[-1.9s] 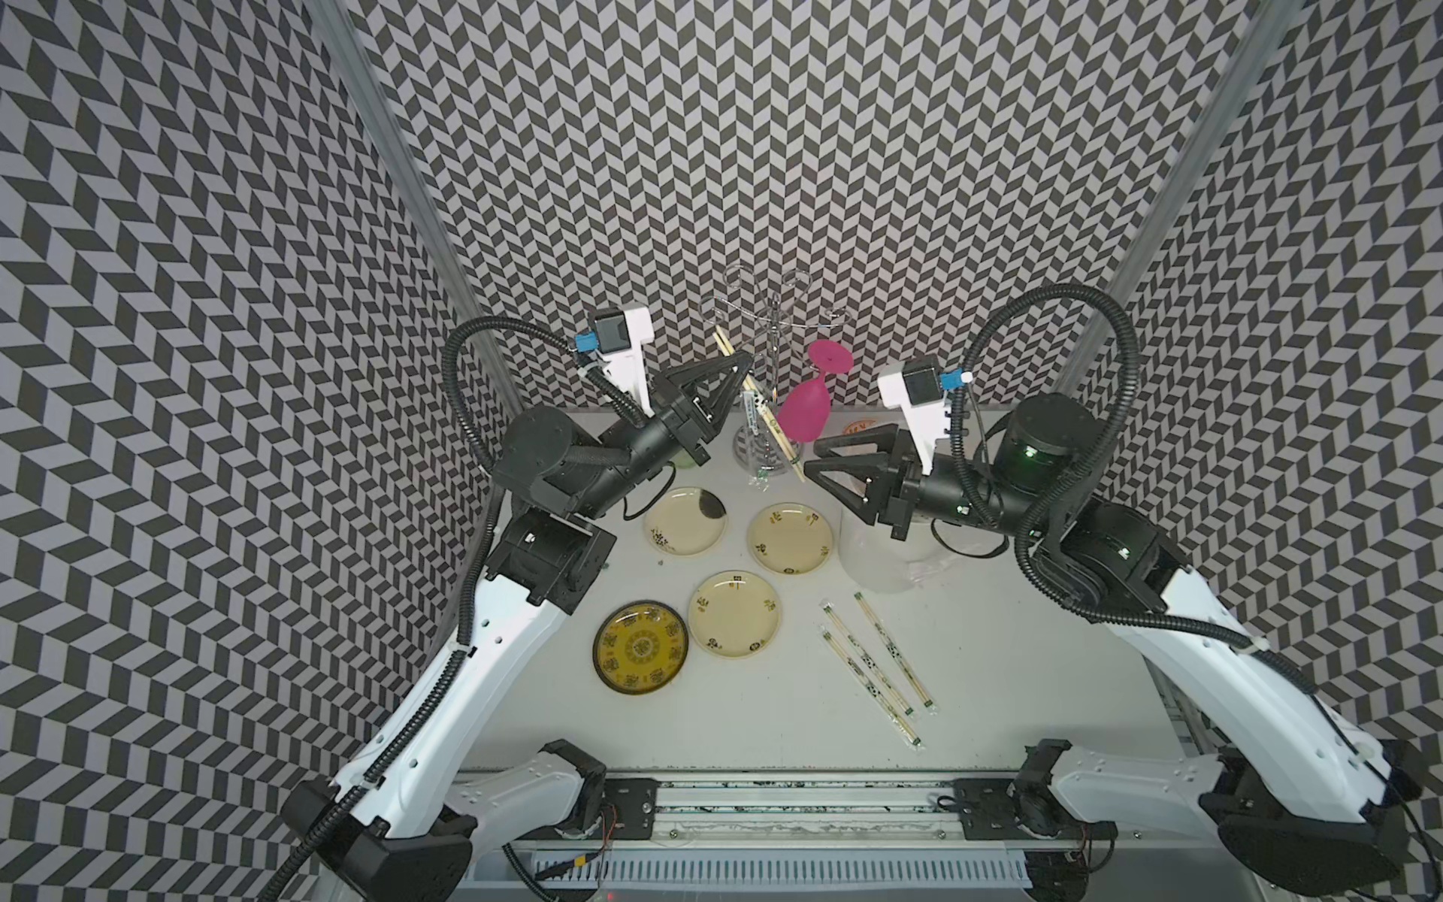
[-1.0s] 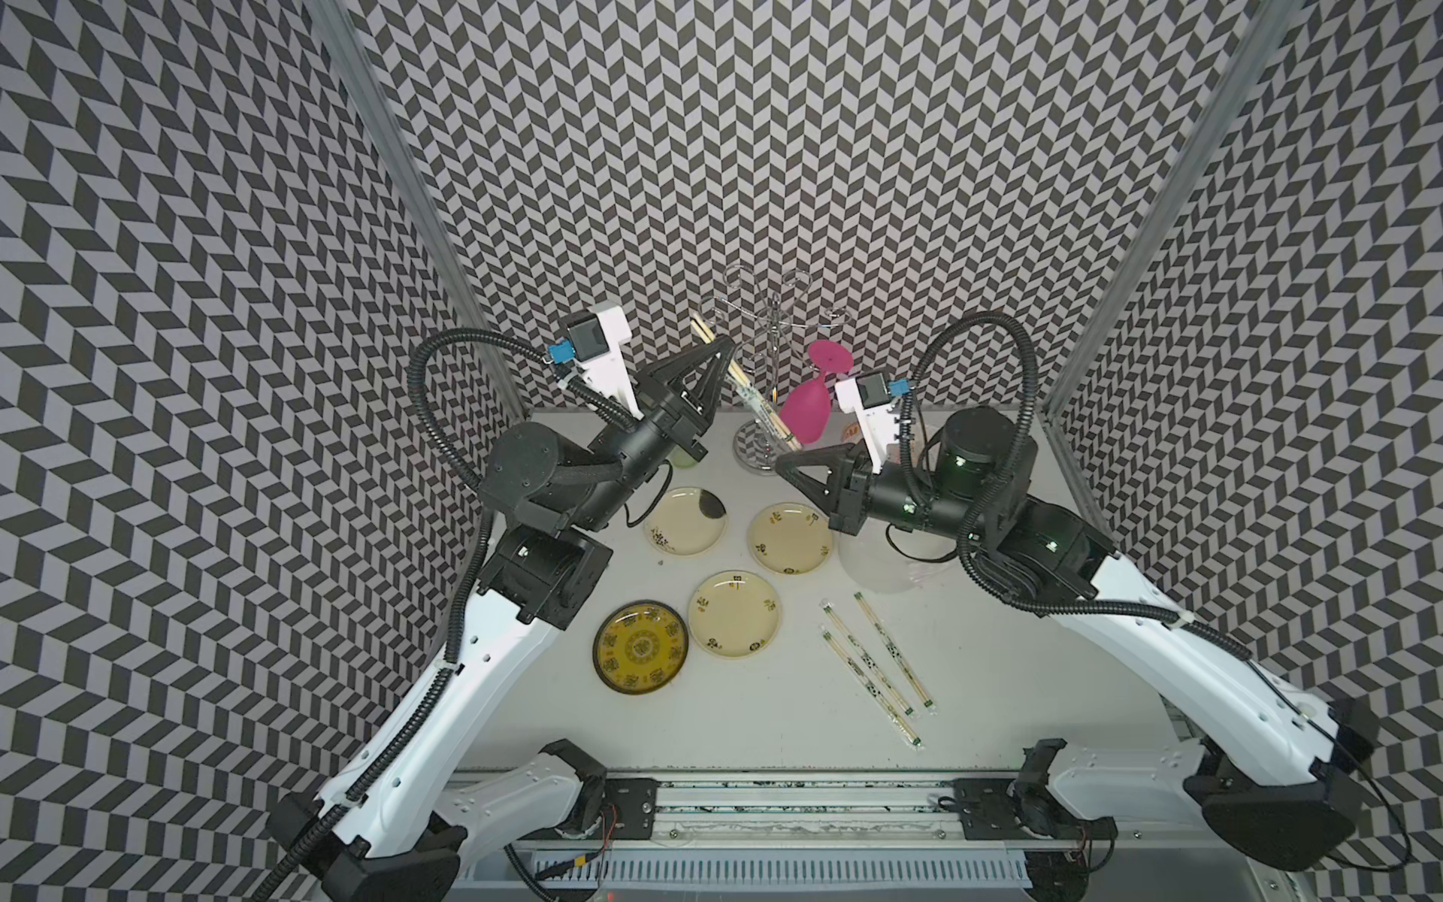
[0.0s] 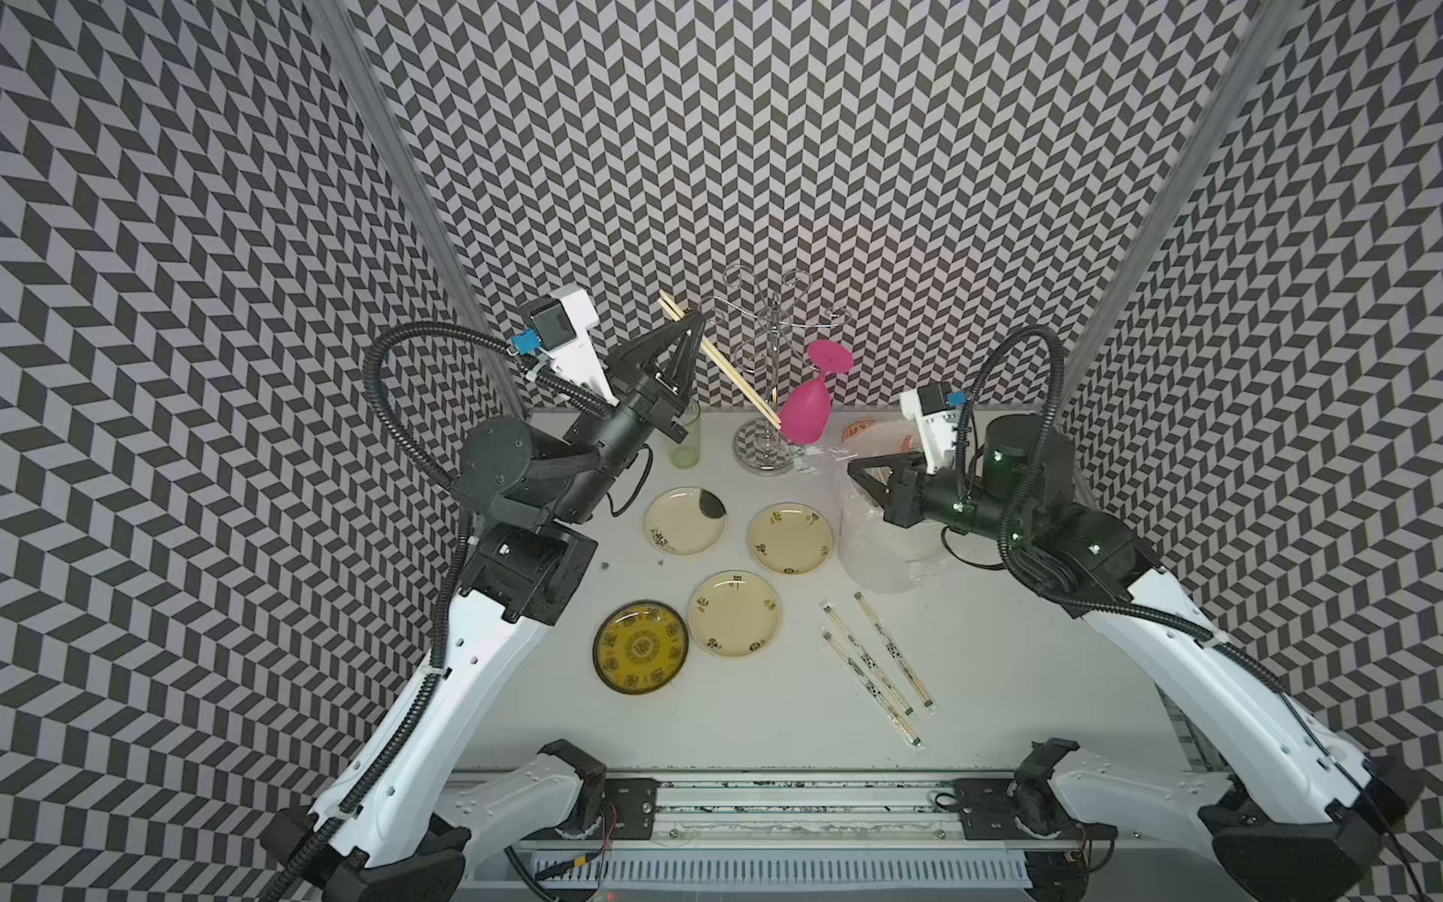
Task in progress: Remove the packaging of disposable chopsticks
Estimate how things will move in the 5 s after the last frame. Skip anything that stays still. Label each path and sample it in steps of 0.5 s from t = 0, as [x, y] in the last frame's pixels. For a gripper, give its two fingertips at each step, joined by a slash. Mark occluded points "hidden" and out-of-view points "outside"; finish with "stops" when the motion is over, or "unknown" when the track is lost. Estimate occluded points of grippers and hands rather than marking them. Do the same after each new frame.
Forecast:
pair of wooden chopsticks: [721, 363] [690, 369] [688, 398] [679, 408] [671, 411] [677, 416] [683, 417] [711, 443] [740, 495] [746, 515] [734, 510]
clear printed chopstick wrapper: [830, 458] [910, 461] [917, 468] [911, 474] [906, 480] hidden hidden hidden hidden hidden hidden
left gripper: [697, 311]/[703, 318] [666, 322]/[673, 329] [671, 352]/[678, 359] [661, 365]/[667, 372] [653, 370]/[660, 377] [659, 374]/[666, 380] [666, 376]/[671, 382] [703, 398]/[707, 406] [741, 445]/[742, 454] [749, 463]/[749, 472] [719, 446]/[728, 455]
right gripper: [850, 462]/[848, 469] [922, 441]/[920, 448] [934, 438]/[932, 447] [922, 445]/[921, 454] [905, 463]/[905, 472] [878, 487]/[878, 498] [880, 454]/[874, 469] [835, 452]/[824, 476] [772, 488]/[764, 519] [746, 514]/[744, 536] [729, 525]/[729, 533]

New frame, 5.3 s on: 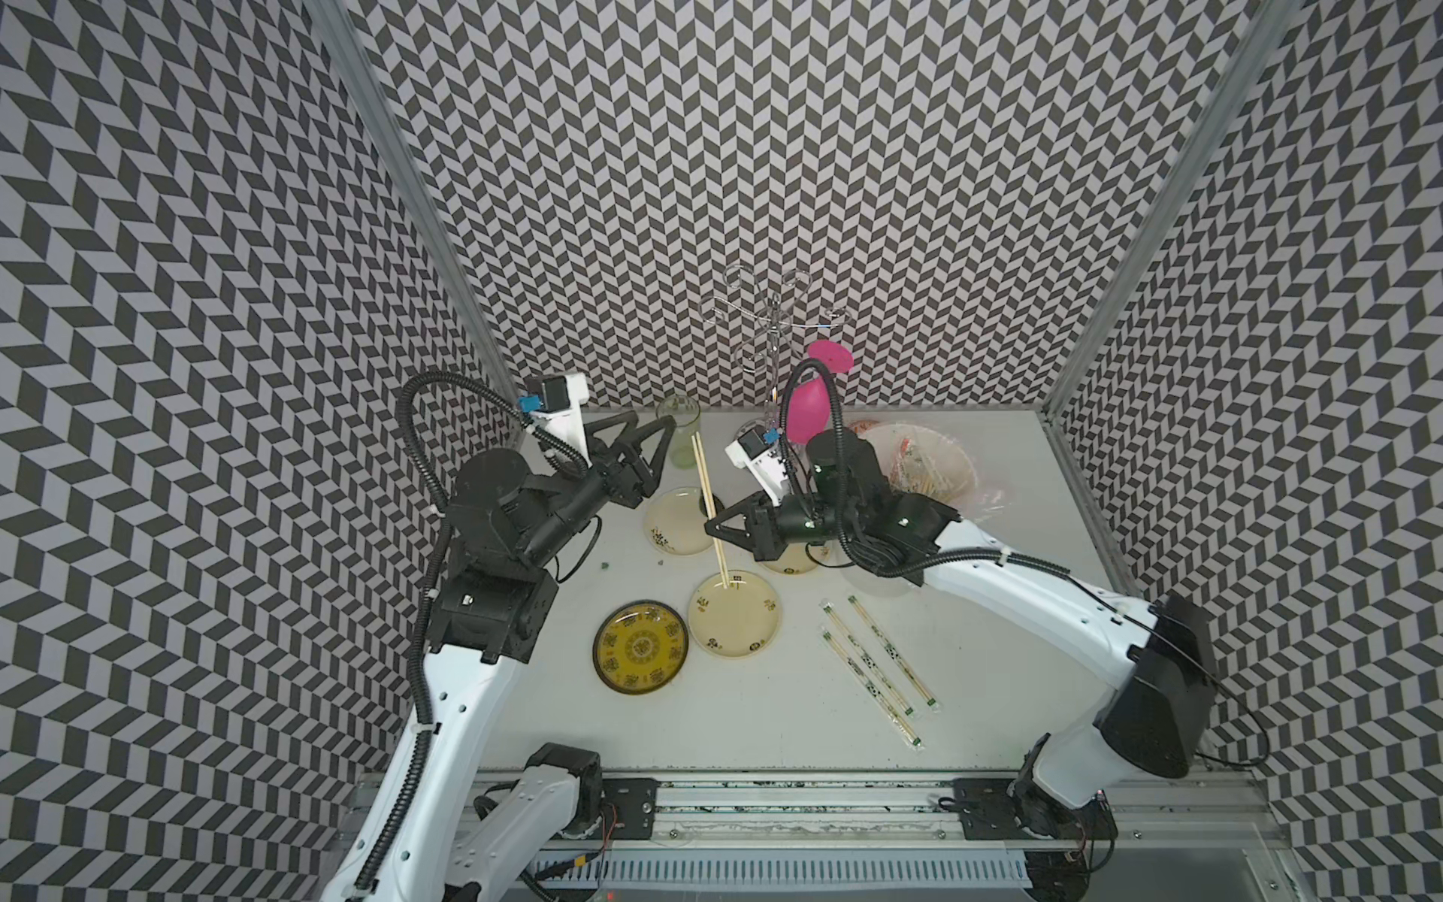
pair of wooden chopsticks: [710, 510] [683, 537] [695, 539] [696, 534] [697, 530] stops
left gripper: [638, 410]/[674, 419] [620, 476]/[625, 498] [645, 501]/[649, 519] [664, 499]/[669, 515] [673, 502]/[677, 517] [675, 508]/[678, 522] stops
right gripper: [706, 523]/[706, 530] [679, 539]/[681, 548] [692, 534]/[695, 541] [689, 531]/[691, 538] [688, 527]/[691, 534] [689, 523]/[692, 530] [690, 519]/[693, 529] [690, 515]/[696, 532] stops

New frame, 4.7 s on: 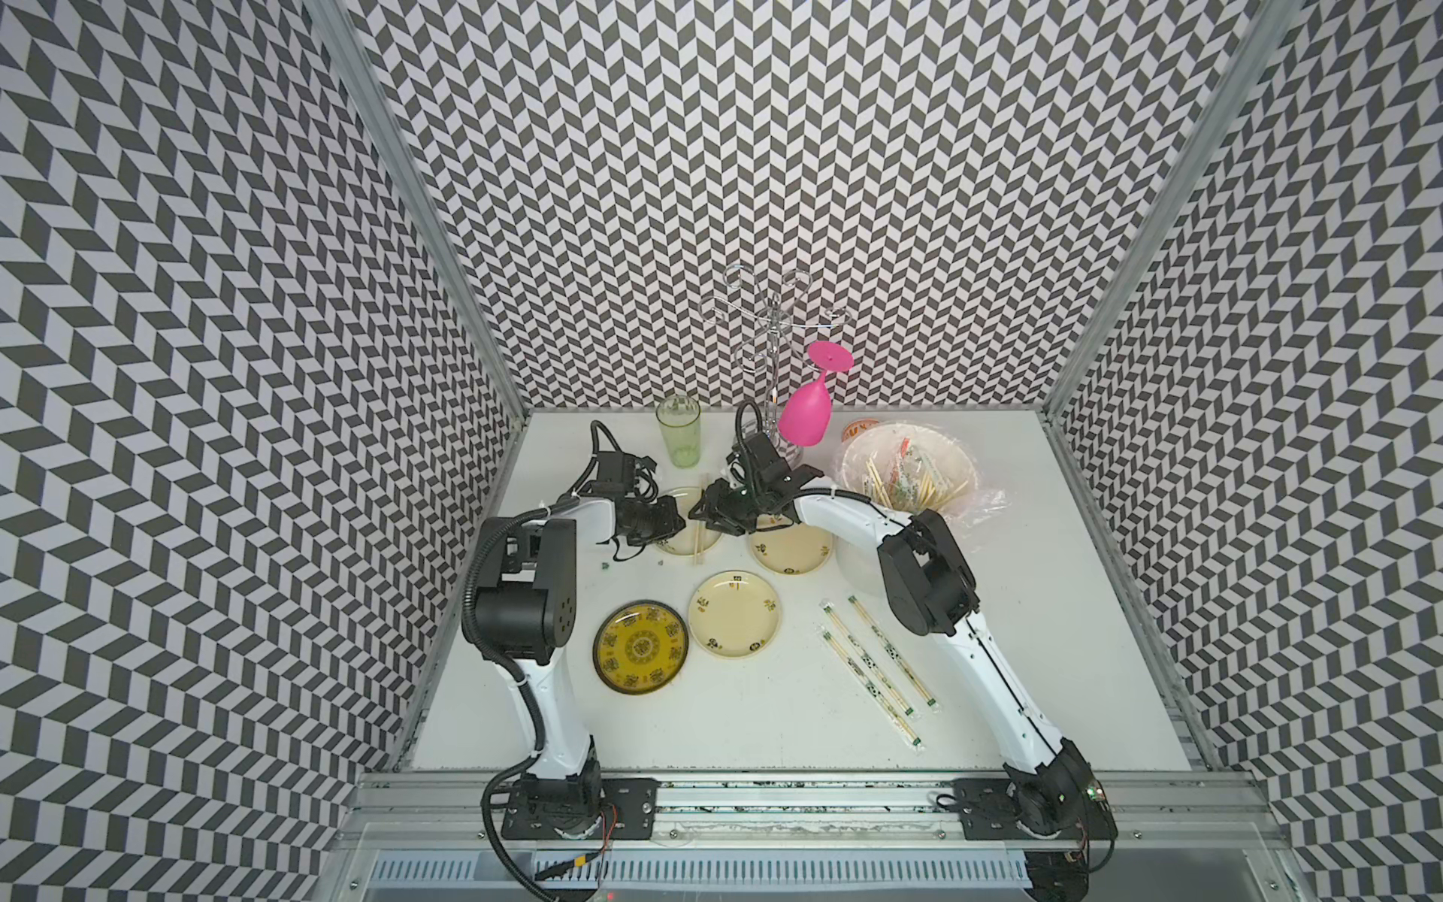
left gripper: [681, 516]/[683, 528] [681, 516]/[683, 528] [680, 515]/[682, 528] [670, 498]/[671, 514] [660, 478]/[658, 497] [713, 510]/[746, 543] [816, 600]/[815, 649] [866, 657]/[847, 698] [872, 671]/[856, 697] [870, 676]/[860, 692] [869, 671]/[862, 680]
right gripper: [690, 507]/[701, 528] [694, 502]/[703, 522] [697, 496]/[703, 516] [713, 488]/[714, 507] [733, 481]/[728, 499] [884, 492]/[875, 503] [961, 471]/[943, 487] [977, 472]/[958, 486] [988, 474]/[967, 485] [983, 474]/[962, 486] [975, 471]/[955, 485]

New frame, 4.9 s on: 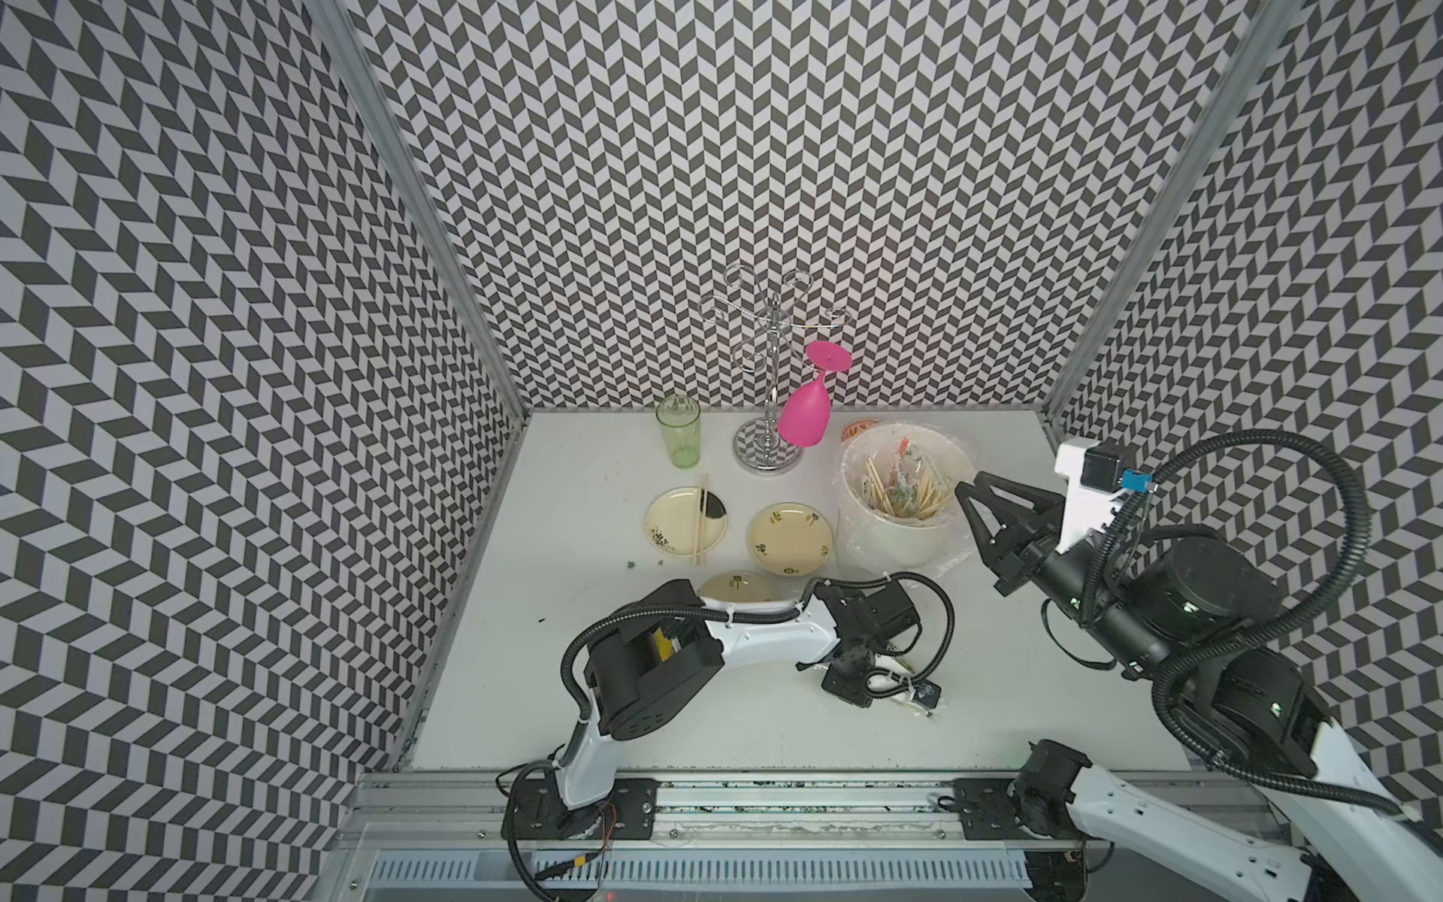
chopsticks in printed wrapper: [873, 679] [870, 655] [857, 617] [814, 530] [778, 475] [747, 491] [754, 513] [761, 535] [769, 539] [784, 478] [796, 430]
left gripper: [870, 676]/[863, 686] [863, 650]/[857, 659] [844, 612]/[841, 621] [803, 526]/[805, 535] [778, 468]/[783, 476] [733, 489]/[749, 495] [724, 511]/[761, 515] [714, 532]/[773, 535] [713, 537]/[776, 539] [698, 448]/[763, 490] [741, 405]/[767, 433]
right gripper: [976, 474]/[956, 487] [970, 462]/[950, 476] [966, 446]/[945, 461] [943, 417]/[924, 443] [875, 412]/[859, 449] [824, 450]/[809, 478] [820, 499]/[808, 522] [817, 547]/[807, 566] [811, 564]/[805, 577] [815, 521]/[810, 530] [822, 488]/[817, 497]

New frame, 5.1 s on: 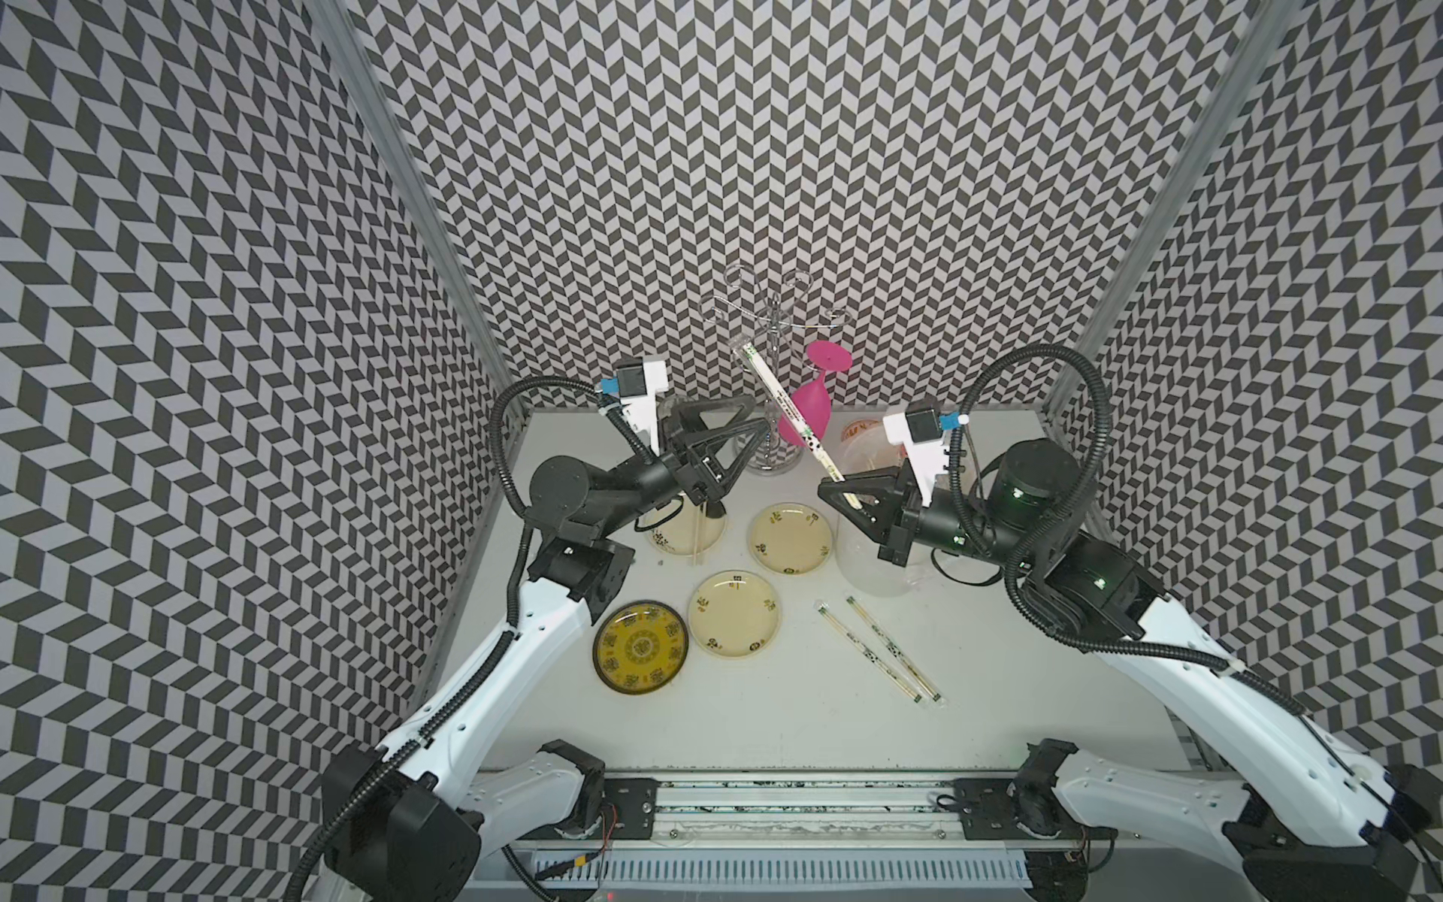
chopsticks in printed wrapper: [798, 422] [787, 440] [782, 451] [788, 465] [798, 478] [809, 486] [808, 494] stops
left gripper: [753, 399]/[769, 422] [762, 401]/[773, 422] [784, 405]/[787, 415] [800, 426]/[801, 435] [803, 425]/[805, 449] [797, 405]/[801, 455] [796, 409]/[799, 441] [794, 413]/[799, 432] [787, 404]/[796, 434] [796, 421]/[796, 430] [792, 399]/[796, 407]
right gripper: [823, 483]/[818, 492] [814, 496]/[809, 505] [819, 508]/[810, 538] [817, 519]/[809, 563] [807, 532]/[802, 564] [800, 543]/[797, 558] [796, 554]/[796, 566] [795, 562]/[795, 574] [794, 564]/[794, 575] [793, 563]/[793, 574] [782, 552]/[782, 563]

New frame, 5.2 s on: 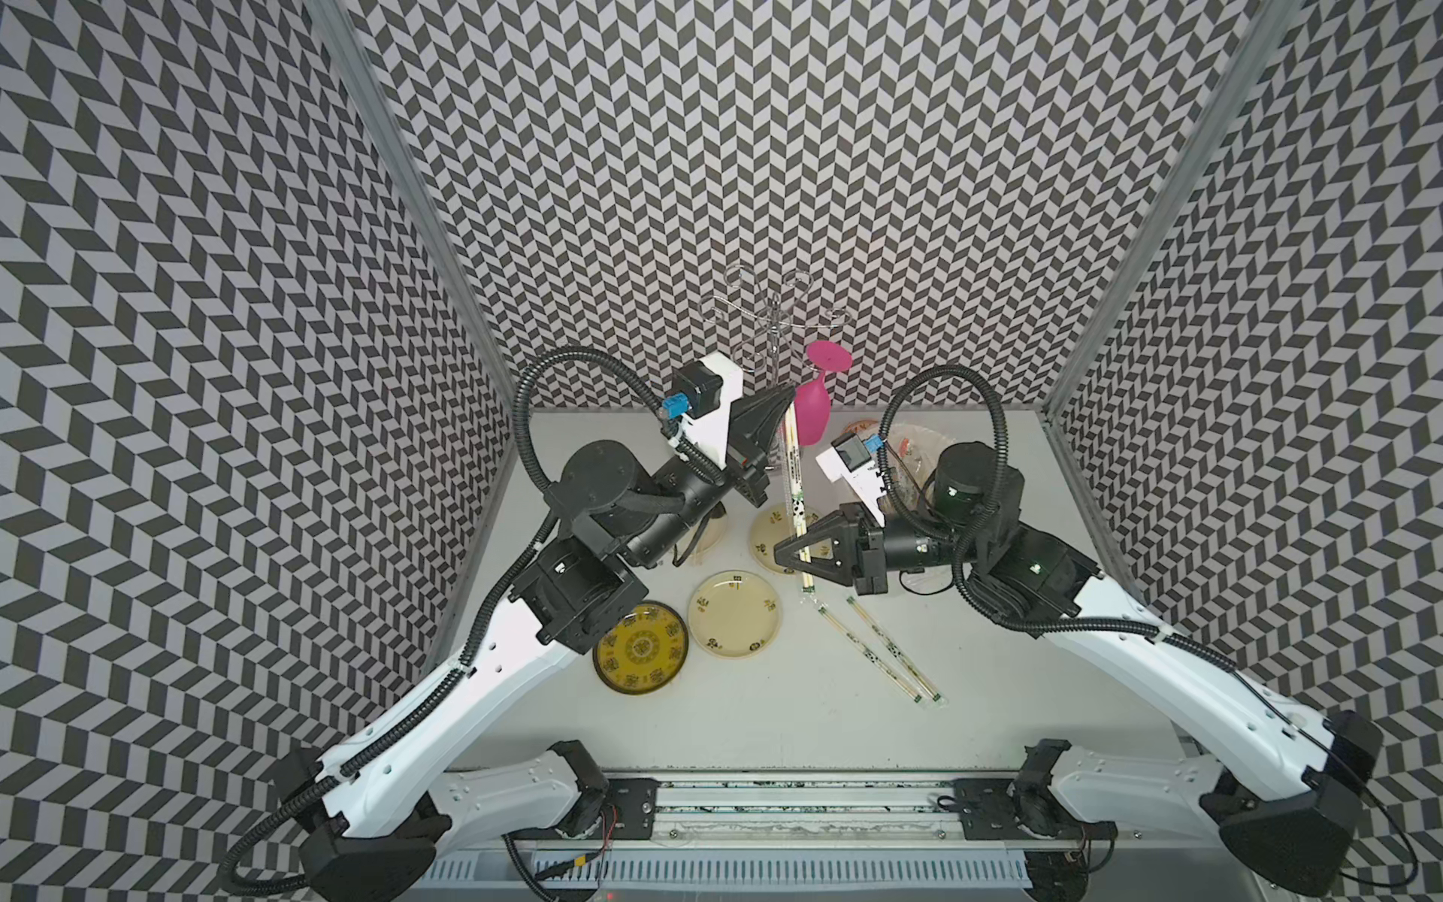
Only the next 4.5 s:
chopsticks in printed wrapper: [798, 494] [813, 453] [827, 413] [837, 446] [830, 476] [823, 477] [815, 477] stops
left gripper: [789, 386]/[796, 392] [777, 410]/[786, 416] [764, 435]/[776, 440] [728, 344]/[793, 396] [816, 354]/[859, 397] [818, 362]/[844, 394] [817, 369]/[831, 389] [813, 375]/[819, 386] [812, 377]/[816, 386] [799, 377]/[805, 384]
right gripper: [776, 546]/[776, 557] [781, 506]/[781, 516] [787, 467]/[787, 476] [807, 504]/[805, 513] [809, 528]/[807, 537] [808, 532]/[806, 540] stops

